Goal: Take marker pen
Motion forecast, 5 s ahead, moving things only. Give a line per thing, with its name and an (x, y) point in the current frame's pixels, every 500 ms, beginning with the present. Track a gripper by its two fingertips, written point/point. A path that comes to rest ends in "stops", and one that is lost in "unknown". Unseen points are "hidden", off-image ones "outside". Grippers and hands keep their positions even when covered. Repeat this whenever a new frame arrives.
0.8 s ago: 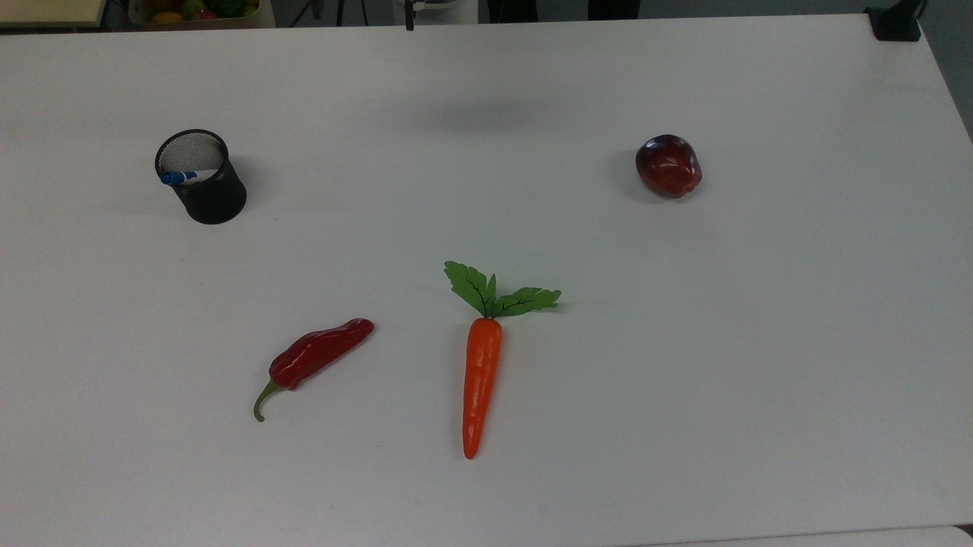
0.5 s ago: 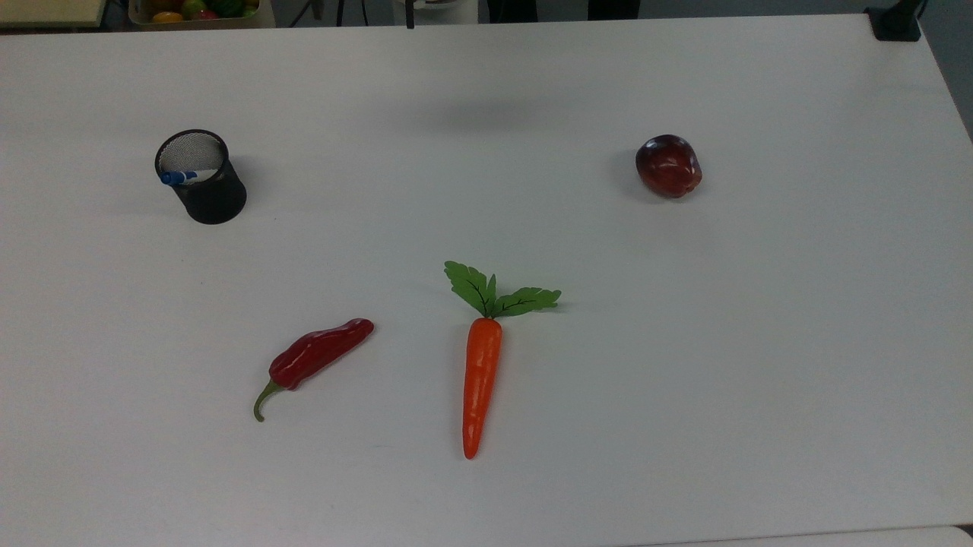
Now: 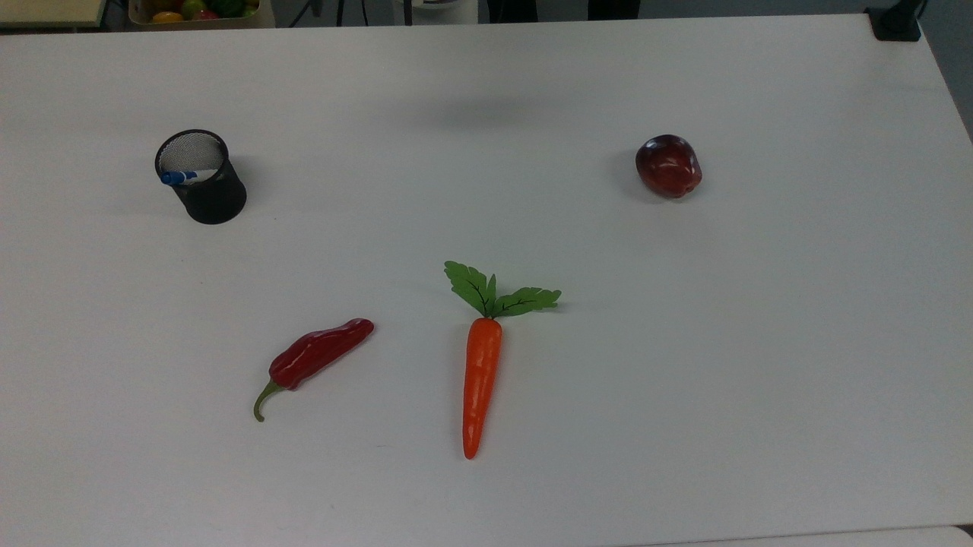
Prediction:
blue and white marker pen: (193, 178) (193, 178) (193, 178) (193, 178) (193, 178) (187, 175) (176, 167) (132, 135) (128, 113) (305, 143) (422, 146)
gripper: (321, 11)/(403, 18) (234, 23)/(314, 32) (161, 80)/(236, 89) (143, 134)/(204, 144) (153, 179)/(191, 185) (159, 184)/(180, 188) (156, 180)/(169, 182) (116, 143)/(131, 146) (98, 110)/(114, 113) (286, 145)/(301, 147) (414, 153)/(428, 154)

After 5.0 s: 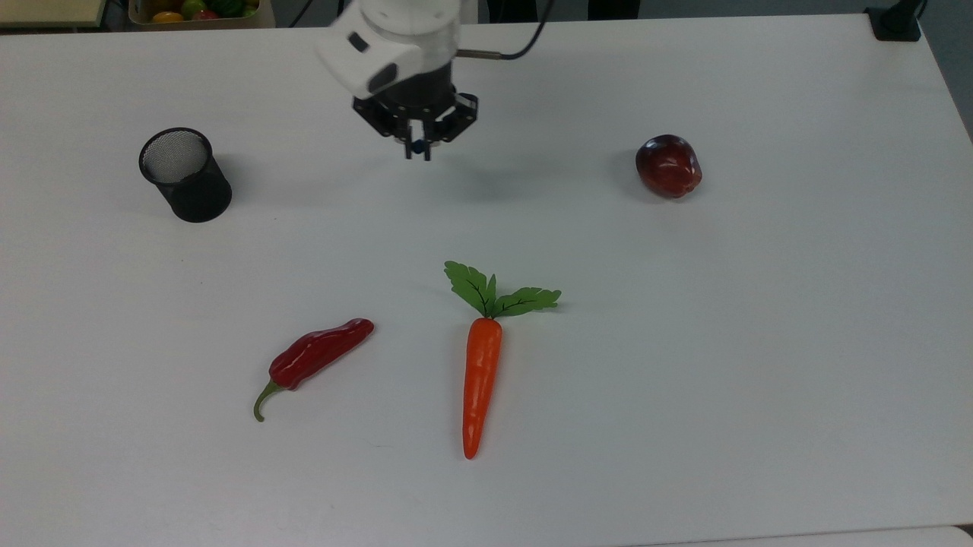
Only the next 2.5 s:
blue and white marker pen: (421, 146) (453, 162) (460, 179) (462, 184) (466, 183) (469, 182)
gripper: (412, 153)/(425, 154) (449, 173)/(461, 173) (448, 179)/(470, 179) (425, 175)/(493, 177) (408, 145)/(482, 149) (346, 51)/(427, 61)

